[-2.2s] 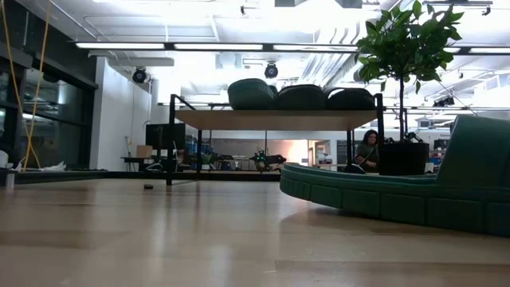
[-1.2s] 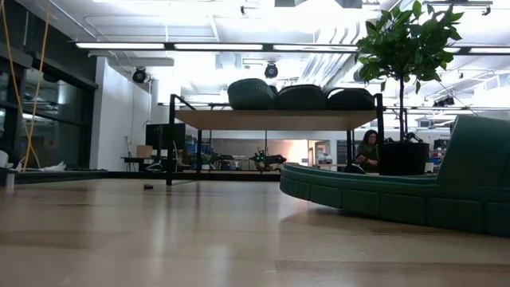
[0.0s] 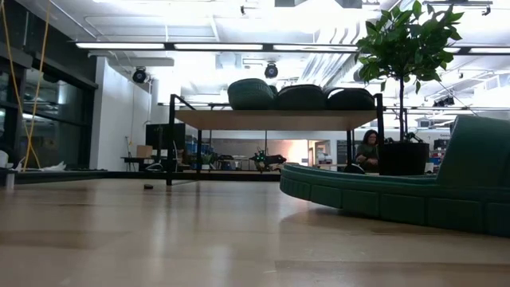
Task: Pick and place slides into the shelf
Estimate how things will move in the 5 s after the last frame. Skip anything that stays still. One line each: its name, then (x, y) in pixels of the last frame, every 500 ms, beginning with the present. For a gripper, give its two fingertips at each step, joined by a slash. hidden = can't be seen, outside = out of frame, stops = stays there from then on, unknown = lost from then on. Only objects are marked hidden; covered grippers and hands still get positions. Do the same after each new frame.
green slide sandal: (430, 182) (430, 182) (430, 182) (430, 182) (430, 182) (425, 182) (412, 182) (392, 180) stops
robot's right gripper: outside outside outside outside outside outside outside/(502, 152) (478, 158)/(457, 145) (497, 170)/(495, 169) outside/(502, 174) (495, 168)/(457, 144)

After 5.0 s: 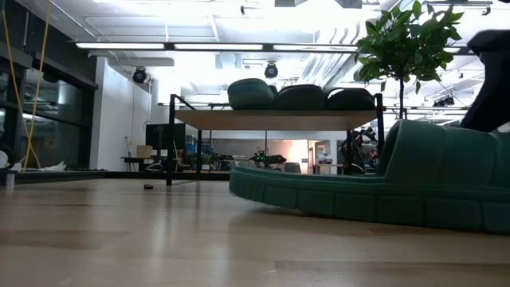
green slide sandal: (393, 182) (393, 182) (384, 168) (384, 122) (384, 75) hidden hidden hidden hidden hidden hidden
robot's right gripper: (495, 168)/(457, 144) (478, 186)/(441, 159) (440, 175)/(432, 168) (451, 164)/(451, 163) (414, 89)/(414, 89) (372, 2)/(372, 2) outside outside outside outside outside

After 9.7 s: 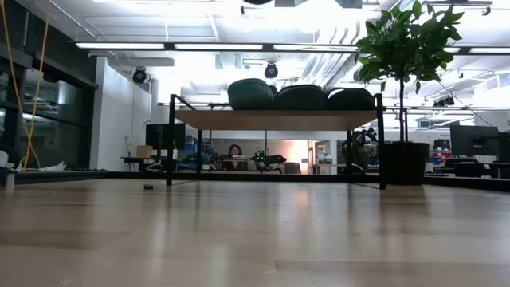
green slide sandal: (257, 1) (255, 2) (248, 5) (236, 19) (218, 40) (216, 49) (206, 64) (192, 78) (191, 80) (192, 88) (191, 95)
robot's left gripper: outside outside outside outside/(211, 2) (199, 29)/(200, 32) (195, 39)/(196, 42) (190, 52)/(191, 55) (173, 76)/(174, 79) (174, 78)/(175, 82) (193, 64)/(198, 72) (208, 15)/(218, 15)

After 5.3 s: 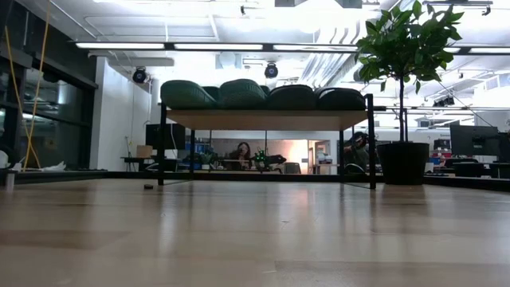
robot's right gripper: outside outside outside/(302, 8) (269, 31)/(276, 42) (259, 63)/(267, 71) (256, 88)/(264, 94) (257, 84)/(265, 91) (247, 21)/(254, 32) outside outside outside

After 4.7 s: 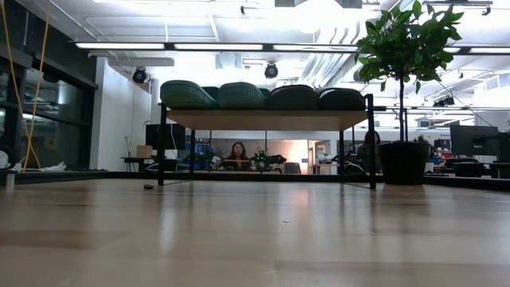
robot's left gripper: outside outside outside outside outside outside outside (146, 30)/(138, 7) (145, 50)/(138, 28) stops
robot's right gripper: outside outside outside outside outside outside outside outside outside outside outside/(397, 20)

